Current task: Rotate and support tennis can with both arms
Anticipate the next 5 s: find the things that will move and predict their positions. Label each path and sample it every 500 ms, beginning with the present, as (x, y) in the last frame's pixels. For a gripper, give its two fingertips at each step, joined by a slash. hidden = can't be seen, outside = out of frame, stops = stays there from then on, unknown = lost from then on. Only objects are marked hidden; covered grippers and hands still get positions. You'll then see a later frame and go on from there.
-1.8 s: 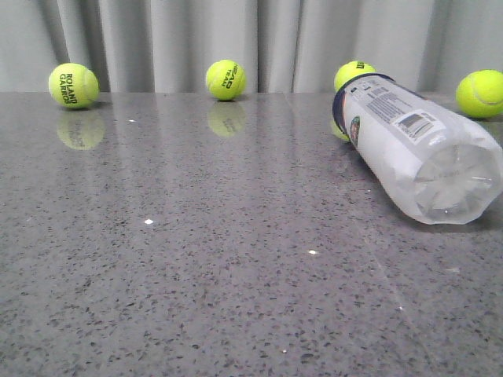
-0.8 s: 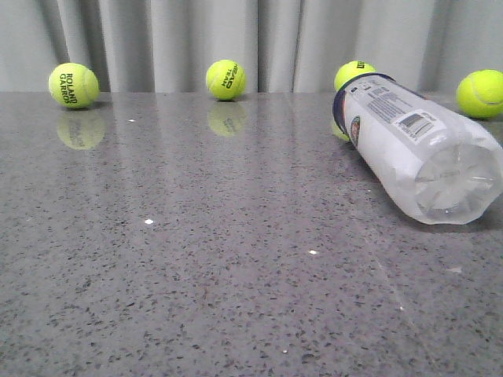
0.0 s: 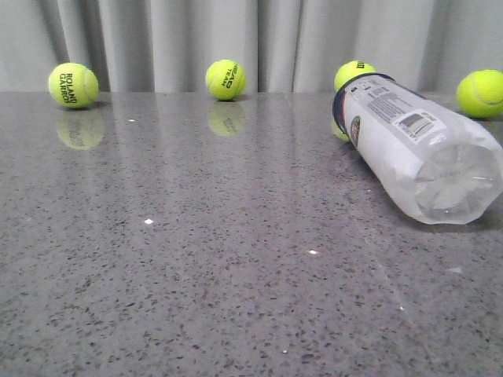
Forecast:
clear tennis ball can with white and blue label: (416, 145) (416, 145) (416, 145) (412, 146) (392, 105) (329, 80) (263, 94) (267, 136) (263, 135) (260, 135) (257, 133)
robot's right gripper: outside (490, 36)/outside (403, 128)/(468, 142) (392, 159)/(454, 171) (393, 143)/(444, 150) (334, 93)/(339, 73) (300, 149)/(287, 120) (303, 178)/(285, 147) (303, 181)/(282, 144) (313, 165)/(290, 128) (338, 104)/(323, 72)

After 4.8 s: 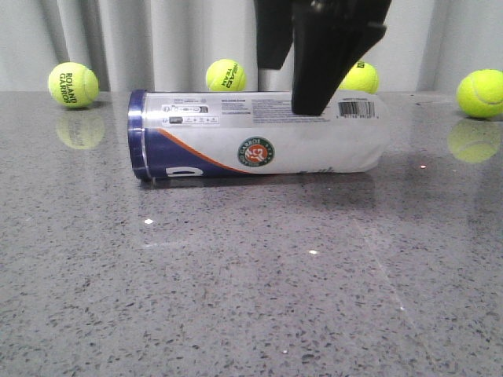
robot's left gripper: outside outside outside outside outside outside outside outside outside (83, 108)/(118, 64) (164, 151)/(196, 107)
robot's right gripper: (332, 137)/(305, 101) (366, 64)/(396, 41) outside outside outside outside outside stops

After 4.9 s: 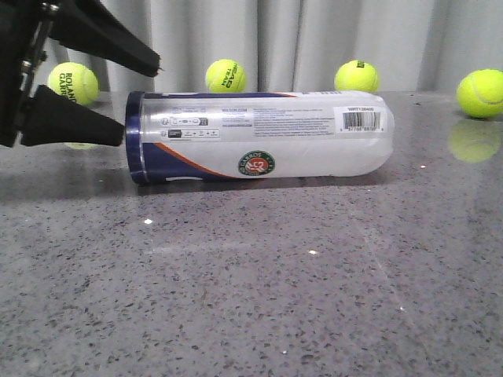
clear tennis ball can with white and blue label: (259, 137) (260, 138) (265, 127) (262, 79) (228, 14) (182, 33) (183, 59) (200, 62) (223, 63) (246, 64) (249, 65)
robot's left gripper: (146, 145)/(178, 102) (201, 158)/(226, 118) (220, 127)/(224, 120) (227, 85)/(229, 78) outside outside outside outside outside outside outside

